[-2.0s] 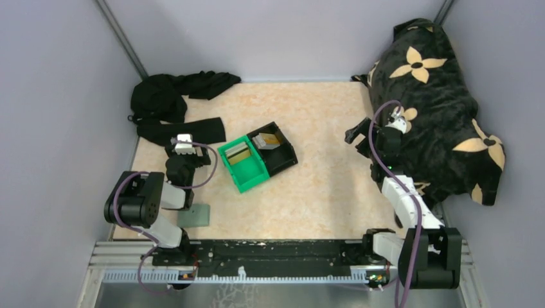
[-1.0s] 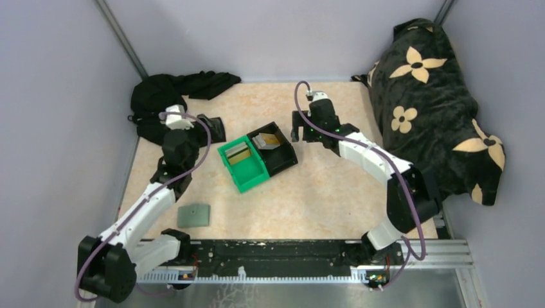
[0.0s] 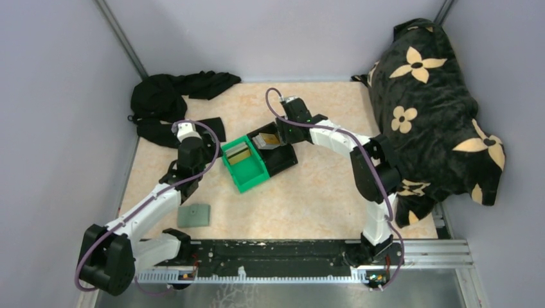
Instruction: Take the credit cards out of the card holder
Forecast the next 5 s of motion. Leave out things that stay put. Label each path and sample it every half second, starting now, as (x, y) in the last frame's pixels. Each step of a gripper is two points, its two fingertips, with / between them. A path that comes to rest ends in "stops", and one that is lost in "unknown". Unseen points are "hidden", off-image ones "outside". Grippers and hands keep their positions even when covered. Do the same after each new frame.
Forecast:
green bin with cards: (244, 163) (245, 157) (245, 147) (247, 145) (247, 145) (248, 145) (248, 145) (248, 145) (250, 143) stops
black bin with cards: (272, 149) (275, 146) (277, 142) (278, 140) (278, 140) (279, 140) (279, 140) (280, 139) stops
robot's left gripper: (201, 148)/(217, 142) (201, 149)/(217, 143) (201, 150)/(218, 144) (202, 151)/(220, 144) (194, 154)/(212, 144) (193, 157)/(211, 147) (194, 158)/(212, 148) (194, 159)/(212, 149) (194, 159)/(212, 149) (194, 160)/(214, 149) (193, 165)/(207, 153)
robot's right gripper: (282, 141)/(293, 138) (288, 138)/(288, 138) (292, 137)/(292, 137) (291, 122)/(293, 122) (248, 135)/(248, 135) (249, 151)/(249, 151) (242, 153)/(242, 153) (246, 156)/(246, 156) (250, 145)/(250, 145) (253, 146)/(253, 146) (238, 140)/(247, 134)

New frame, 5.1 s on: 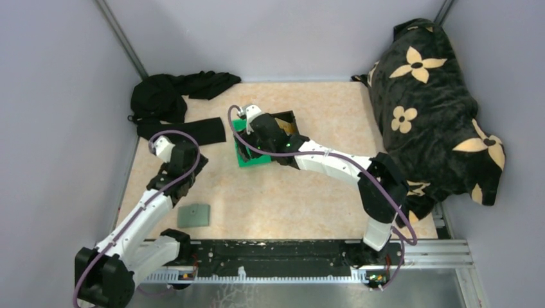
grey-green card holder: (193, 215) (193, 215) (193, 215) (193, 215) (192, 216) (191, 217) (190, 218) (190, 218) (190, 218) (220, 190) (234, 178)
robot's left gripper: (189, 168)/(200, 155) (167, 168)/(177, 146) (169, 176)/(180, 155) (171, 176)/(182, 156) (171, 177)/(183, 157) (171, 177)/(183, 158) (170, 177)/(182, 158) (162, 165)/(173, 145) (145, 155)/(157, 133) (150, 156)/(162, 134) (180, 165)/(191, 151)
robot's right gripper: (238, 152)/(252, 143) (217, 200)/(224, 187) (208, 205)/(214, 195) (205, 209)/(211, 200) (203, 217)/(207, 208) (203, 209)/(205, 205) (207, 205)/(207, 205) (196, 200)/(196, 200) (196, 218)/(196, 218) (219, 193)/(219, 193) (244, 175)/(244, 175)

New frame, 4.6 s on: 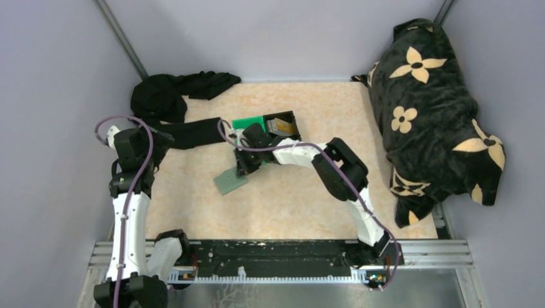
grey-green card holder: (231, 180) (235, 177) (241, 177) (243, 198) (244, 204) (244, 204) (244, 204) (247, 202) stops
robot's left gripper: (155, 156)/(168, 136) (193, 169)/(206, 155) (201, 174)/(215, 159) (211, 175)/(223, 163) (206, 176)/(218, 164) (227, 198)/(239, 188) (225, 213)/(240, 203) (237, 195)/(251, 185) (238, 177)/(238, 177) (240, 194)/(240, 194) (241, 193)/(241, 193)
robot's right gripper: (236, 178)/(236, 178) (240, 167)/(240, 167) (243, 178)/(243, 178) (243, 207)/(243, 207) (233, 181)/(239, 174) (258, 169)/(258, 169) (259, 167)/(259, 167) (266, 167)/(266, 167) (266, 169)/(266, 169) (249, 195)/(254, 191) (245, 202)/(252, 195)

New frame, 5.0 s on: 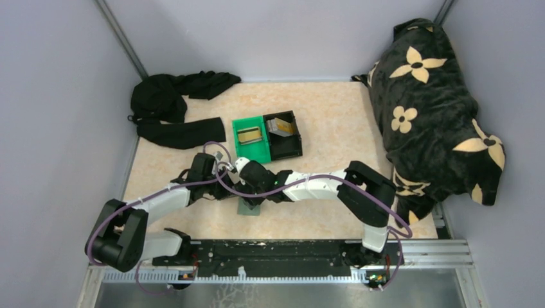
grey-green card holder: (249, 201) (249, 201) (250, 202) (250, 203) (249, 202) (248, 202) (254, 201) (254, 197) (254, 193) (258, 192) (261, 193)
robot's left gripper: (241, 193)/(241, 193) (241, 193)/(241, 193) (242, 193)/(242, 193) (242, 193)/(242, 193) (242, 192)/(242, 192) (242, 192)/(242, 192) (243, 192)/(243, 192) (242, 185)/(242, 185) (253, 195)/(253, 195) (259, 193)/(259, 193) (259, 193)/(259, 193)
robot's right gripper: (245, 203)/(253, 195) (251, 197)/(251, 197) (256, 197)/(256, 197) (254, 203)/(261, 196) (251, 203)/(257, 196) (252, 199)/(252, 199) (260, 200)/(260, 200) (259, 194)/(259, 194) (257, 193)/(257, 193) (263, 193)/(263, 193) (257, 197)/(264, 192)

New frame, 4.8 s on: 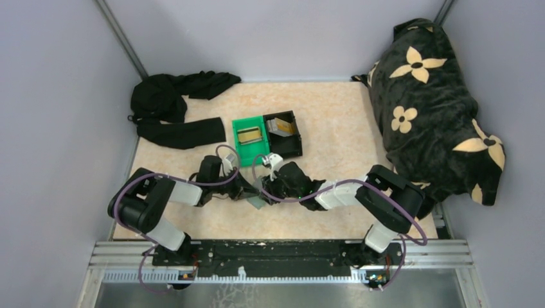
robot's left gripper: (259, 193)/(259, 193) (258, 191)/(258, 191) (259, 192)/(259, 192) (261, 190)/(261, 190) (254, 185)/(254, 185) (253, 185)/(253, 185) (253, 185)/(253, 185) (253, 185)/(253, 185) (254, 184)/(254, 184) (245, 171)/(248, 170) (242, 173)/(246, 171)
robot's right gripper: (259, 196)/(264, 192) (262, 189)/(262, 189) (265, 195)/(265, 195) (266, 194)/(266, 194) (258, 186)/(261, 184) (261, 189)/(263, 188) (256, 192)/(257, 192) (257, 194)/(257, 194) (251, 198)/(252, 197) (258, 206)/(258, 206) (267, 198)/(267, 198)

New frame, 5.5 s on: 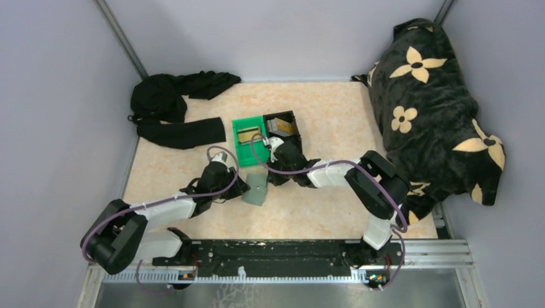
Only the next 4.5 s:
robot's right gripper: (267, 180)/(267, 180) (252, 187)/(257, 183) (255, 191)/(260, 186) (259, 187)/(259, 187) (265, 188)/(265, 188) (277, 188)/(277, 188) (289, 184)/(292, 183) (272, 186)/(272, 186) (273, 187)/(273, 187) (278, 192)/(278, 192)

